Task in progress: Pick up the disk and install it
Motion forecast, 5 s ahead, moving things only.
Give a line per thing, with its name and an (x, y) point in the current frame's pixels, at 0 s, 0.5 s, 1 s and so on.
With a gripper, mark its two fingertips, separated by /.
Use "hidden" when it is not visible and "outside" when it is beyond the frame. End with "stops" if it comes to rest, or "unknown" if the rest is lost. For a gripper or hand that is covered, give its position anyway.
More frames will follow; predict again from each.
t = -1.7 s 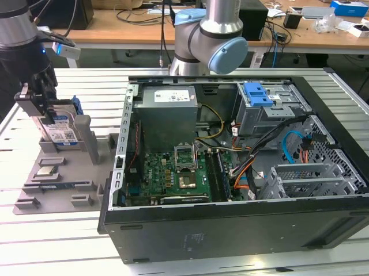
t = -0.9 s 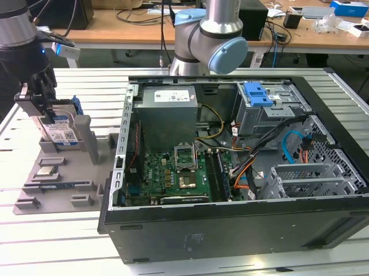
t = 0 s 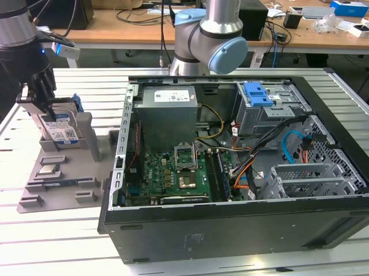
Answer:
hard disk in blue caddy: (61, 124) (61, 124) (60, 123) (59, 120) (57, 116) (54, 112) (52, 107) (50, 102) (47, 97) (45, 91) (42, 84)
gripper: (53, 111)/(50, 119) (53, 111)/(50, 119) (53, 111)/(50, 118) (52, 108)/(49, 116) (50, 104)/(47, 111) (48, 100)/(45, 108) (46, 95)/(43, 103) (44, 90)/(41, 98) (42, 85)/(38, 92) (39, 78)/(35, 85) (35, 70)/(31, 77)

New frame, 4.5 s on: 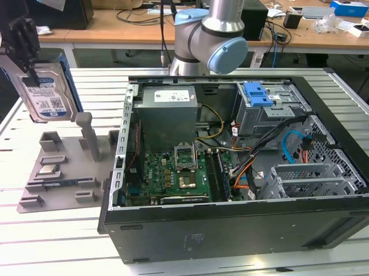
hard disk in blue caddy: (45, 91) (42, 84) (40, 77) (37, 70) (34, 63) (31, 57) (28, 51) (24, 44) (21, 37) (17, 29) (12, 19)
gripper: (39, 78)/(35, 85) (35, 70)/(31, 77) (33, 65)/(29, 72) (29, 55)/(24, 62) (25, 47)/(20, 54) (22, 40)/(17, 47) (19, 34)/(14, 41) (16, 27)/(11, 33) (13, 18)/(7, 25) (9, 11)/(3, 17) outside

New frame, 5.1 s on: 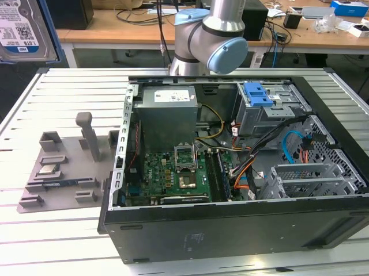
hard disk in blue caddy: (12, 17) (12, 15) (12, 12) (12, 9) (13, 6) (16, 4) (22, 2) hidden hidden hidden hidden

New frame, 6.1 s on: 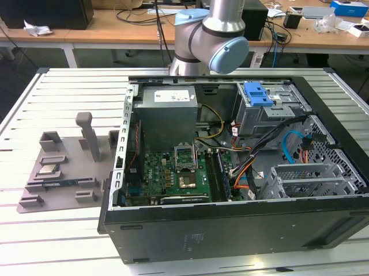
hard disk in blue caddy: hidden hidden hidden hidden hidden hidden hidden (104, 3) (115, 4) (125, 5) (135, 6)

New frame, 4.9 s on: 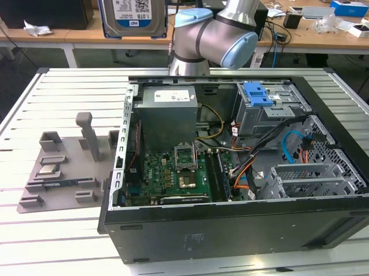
hard disk in blue caddy: (133, 6) (140, 7) (146, 11) (150, 17) (155, 22) (160, 28) (165, 34) (171, 40) (176, 46) (179, 52) (180, 57)
gripper: outside outside outside outside outside/(151, 4) (156, 8)/(157, 14) (160, 14)/(161, 20) (166, 23)/(167, 30) (172, 32)/(173, 38) (175, 39)/(177, 46) (176, 43)/(177, 50)

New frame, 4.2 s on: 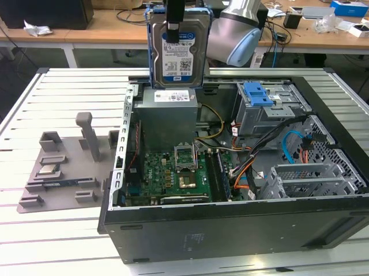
hard disk in blue caddy: (178, 49) (179, 54) (181, 59) (182, 65) (182, 71) (183, 76) (184, 80) (184, 84) (186, 93) (190, 96) (201, 96)
gripper: (173, 34)/(174, 41) (175, 41)/(177, 47) (176, 46)/(178, 53) (177, 53)/(179, 61) (177, 58)/(179, 66) (178, 62)/(180, 70) (178, 67)/(180, 75) (179, 71)/(181, 80) (180, 77)/(182, 87) (185, 82)/(187, 92) (196, 82)/(199, 92)

